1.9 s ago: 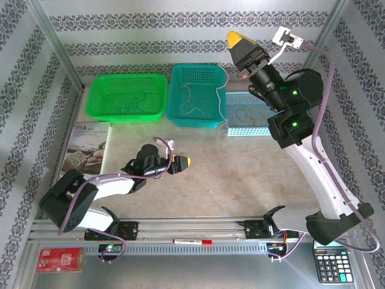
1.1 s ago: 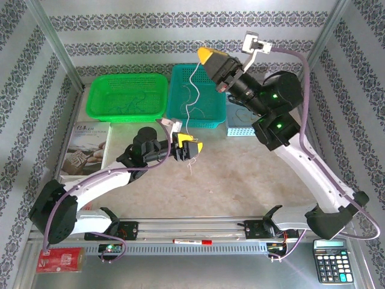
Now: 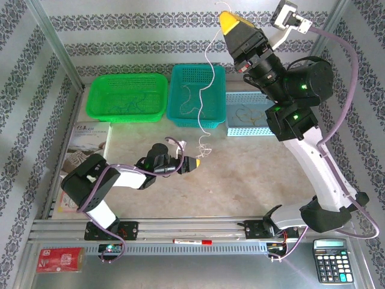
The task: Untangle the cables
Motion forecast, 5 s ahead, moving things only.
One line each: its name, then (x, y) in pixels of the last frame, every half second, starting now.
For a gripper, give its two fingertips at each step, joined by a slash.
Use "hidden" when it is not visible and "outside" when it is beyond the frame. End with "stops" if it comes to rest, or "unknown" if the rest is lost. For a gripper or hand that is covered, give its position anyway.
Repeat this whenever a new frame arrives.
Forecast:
long white cable: (208, 78) (203, 78) (193, 80) (194, 79) (202, 75) (208, 72) (206, 74) (202, 80) (203, 82) (220, 76) (214, 78)
short white cable: (204, 151) (200, 147) (193, 143) (191, 144) (191, 148) (191, 153) (190, 161) (191, 160) (196, 156) (213, 142) (214, 142)
robot's left gripper: (196, 159)/(200, 160) (187, 150)/(196, 156) (189, 140)/(199, 149) (188, 135)/(200, 143) (195, 141)/(196, 141) (191, 150)/(191, 150) (186, 157)/(188, 157) (185, 157)/(188, 158) (185, 161)/(186, 162) (184, 165)/(186, 165) (190, 153)/(197, 157)
robot's right gripper: (227, 9)/(227, 9) (219, 12)/(219, 12) (207, 18)/(207, 18) (190, 30)/(190, 30) (191, 28)/(191, 28) outside outside outside outside outside outside

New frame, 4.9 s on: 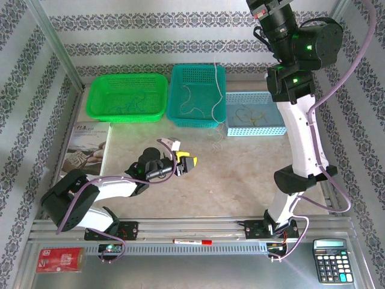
long white cable: (217, 78) (203, 75) (198, 75) (205, 78) (219, 78) (216, 77) (213, 76) (211, 77) (192, 92) (191, 104) (195, 104)
short white cable: (217, 140) (202, 150) (197, 167) (193, 174) (190, 178) (191, 174) (191, 171) (192, 168) (193, 166) (192, 164) (190, 148)
robot's left gripper: (190, 154)/(197, 157) (198, 153)/(207, 159) (205, 159)/(206, 159) (199, 167)/(199, 168) (195, 173)/(196, 173) (195, 170)/(195, 170) (198, 162)/(198, 162) (198, 158)/(199, 159) (199, 156)/(199, 157) (198, 153)/(198, 153) (193, 140)/(193, 140)
robot's right gripper: outside outside outside outside outside outside outside outside (193, 48)/(193, 48) (192, 66)/(201, 69) (207, 73)/(217, 73)

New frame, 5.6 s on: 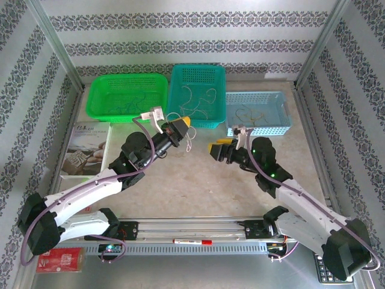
short white cable: (187, 130) (180, 123) (179, 121) (180, 120) (184, 117) (188, 115) (195, 105) (203, 96) (194, 83) (195, 85) (197, 98)
robot's left gripper: (188, 118)/(188, 118) (177, 111)/(178, 110) (175, 108)/(175, 108) (175, 108)/(175, 108) (167, 98)/(167, 98) (164, 89)/(164, 89) (187, 67)/(187, 67) (192, 49)/(193, 49) (202, 39)/(202, 39) (203, 41)/(203, 41) (197, 61)/(209, 59)
robot's right gripper: (209, 142)/(218, 138) (193, 153)/(202, 147) (180, 145)/(190, 138) (180, 133)/(181, 133) (208, 144)/(208, 144) (228, 149)/(228, 149) (221, 152)/(225, 151) (220, 152)/(230, 151) (232, 150)/(243, 150) (237, 151)/(249, 152) (239, 147)/(251, 147)

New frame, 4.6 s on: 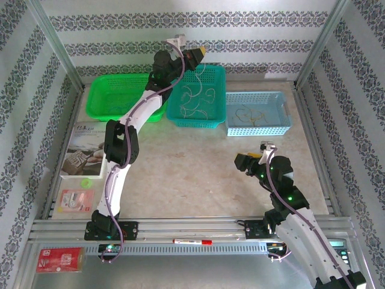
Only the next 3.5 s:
short white cable: (195, 85) (198, 102) (198, 106) stops
robot's left gripper: (203, 46)/(203, 46) (195, 66)/(209, 64) (177, 76)/(193, 75) (135, 119)/(155, 119) (102, 128)/(125, 125) (109, 139)/(130, 136) (114, 131)/(134, 131) (114, 131)/(135, 131)
robot's right gripper: (238, 151)/(250, 152) (239, 146)/(251, 146) (237, 146)/(252, 146) (245, 139)/(267, 141) (254, 133)/(277, 134) (253, 136)/(274, 137) (252, 127)/(273, 128) (252, 128)/(273, 129)

